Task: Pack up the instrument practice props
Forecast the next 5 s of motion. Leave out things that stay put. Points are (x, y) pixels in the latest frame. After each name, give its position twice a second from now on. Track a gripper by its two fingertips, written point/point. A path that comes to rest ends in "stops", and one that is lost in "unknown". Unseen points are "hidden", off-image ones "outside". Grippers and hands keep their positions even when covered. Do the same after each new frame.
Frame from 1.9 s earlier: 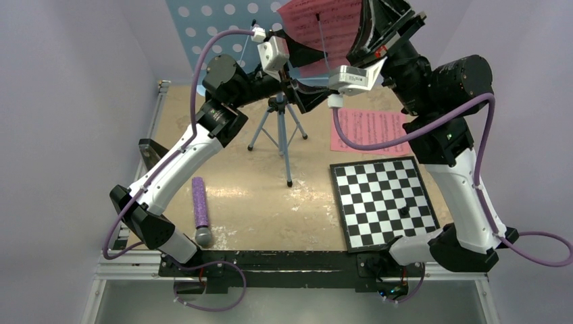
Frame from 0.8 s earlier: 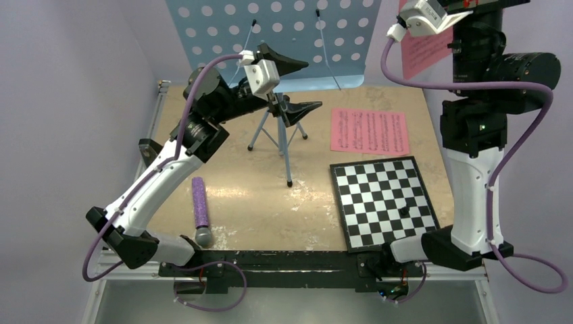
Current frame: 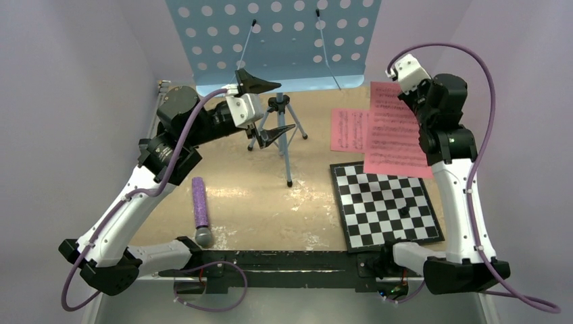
pink sheet music page: (397, 131) (365, 145) (354, 133) (361, 130) (366, 128) stops
robot's left gripper: (281, 85)/(295, 122) (274, 91)/(287, 129) (269, 96)/(282, 133) (265, 99)/(275, 134) (264, 100)/(275, 135) (265, 105)/(275, 140) (256, 136)/(267, 167) (251, 151)/(262, 178) (261, 123)/(268, 145) (272, 111)/(276, 125) (270, 108)/(274, 121)
robot's right gripper: (425, 90)/(425, 89) (372, 113)/(373, 113) (382, 101)/(383, 101) (391, 108)/(391, 108) (399, 115)/(401, 117) (404, 116)/(417, 124) (389, 113)/(412, 123) (376, 130)/(399, 127) (361, 116)/(381, 97) (362, 72)/(381, 54) (352, 58)/(363, 42)

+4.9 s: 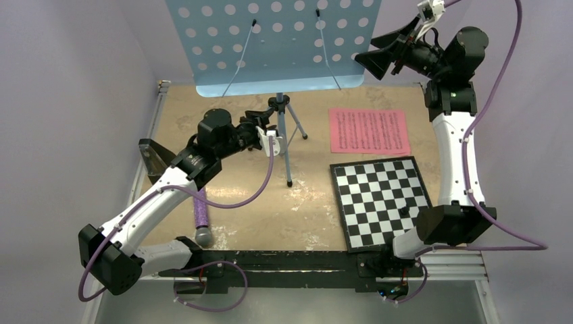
robot's left gripper: (273, 111)/(276, 124) (259, 85)/(264, 99) (253, 78)/(261, 99) (257, 98)/(266, 114) (260, 98)/(267, 109) (266, 97)/(269, 102) (266, 98)/(268, 101) (265, 100)/(268, 103) (268, 98)/(271, 101) (260, 104)/(270, 116) (264, 101)/(271, 108)
robot's right gripper: (356, 56)/(370, 41) (351, 62)/(355, 53) (345, 73)/(347, 68) (345, 76)/(347, 71) (348, 80)/(351, 75) (347, 81)/(351, 76) stops

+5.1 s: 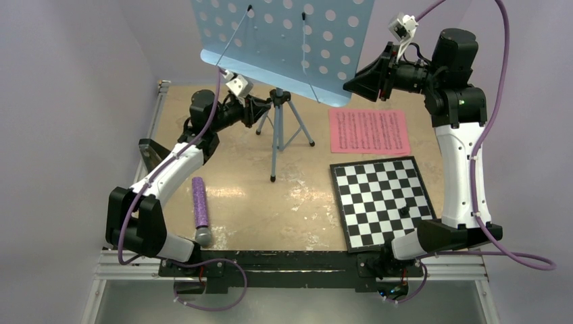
robot's left gripper: (267, 103)/(270, 106) (274, 110)/(274, 110) (262, 97)/(269, 105) (269, 100)/(272, 104) (271, 102)/(272, 103) (271, 103)/(272, 103) (271, 105)/(272, 106) (261, 109)/(269, 125) (264, 97)/(267, 113) (274, 100)/(274, 114) (275, 99)/(275, 109)

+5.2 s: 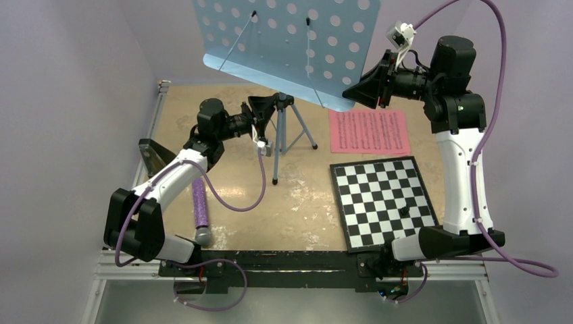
robot's left gripper: (275, 99)/(275, 108) (275, 98)/(276, 108) (277, 104)/(277, 105) (269, 100)/(274, 111) (271, 102)/(273, 105) (272, 103)/(272, 103) (271, 102)/(271, 102) (268, 101)/(273, 106) (251, 112)/(258, 126) (262, 97)/(264, 113) (274, 99)/(273, 108)

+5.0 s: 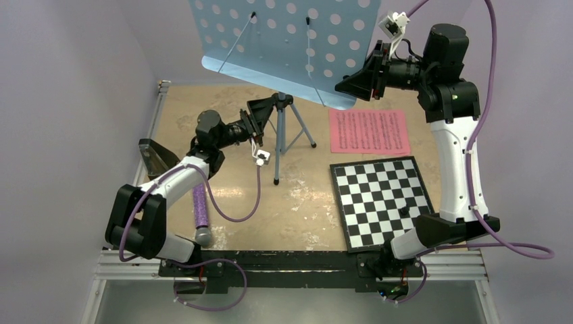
robot's left gripper: (274, 100)/(273, 108) (275, 101)/(274, 107) (270, 104)/(270, 113) (270, 101)/(273, 111) (269, 99)/(273, 104) (254, 103)/(262, 117) (265, 97)/(268, 109) (269, 100)/(270, 105) (268, 106)/(268, 106) (267, 101)/(271, 106) (250, 117)/(256, 131)

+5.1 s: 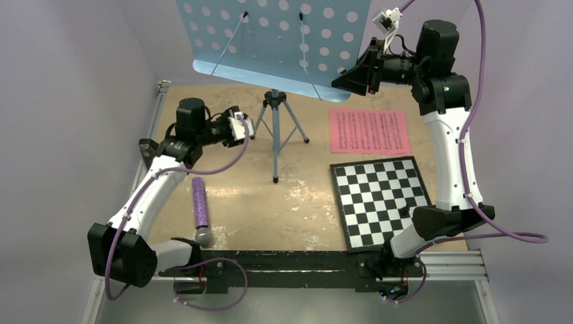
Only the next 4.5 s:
robot's left gripper: (248, 116)/(253, 132) (264, 100)/(263, 112) (268, 93)/(268, 103) (268, 96)/(268, 104) (270, 99)/(271, 103) (264, 93)/(270, 106) (259, 95)/(265, 106) (264, 96)/(268, 99) (261, 96)/(263, 97) (256, 105)/(267, 108)

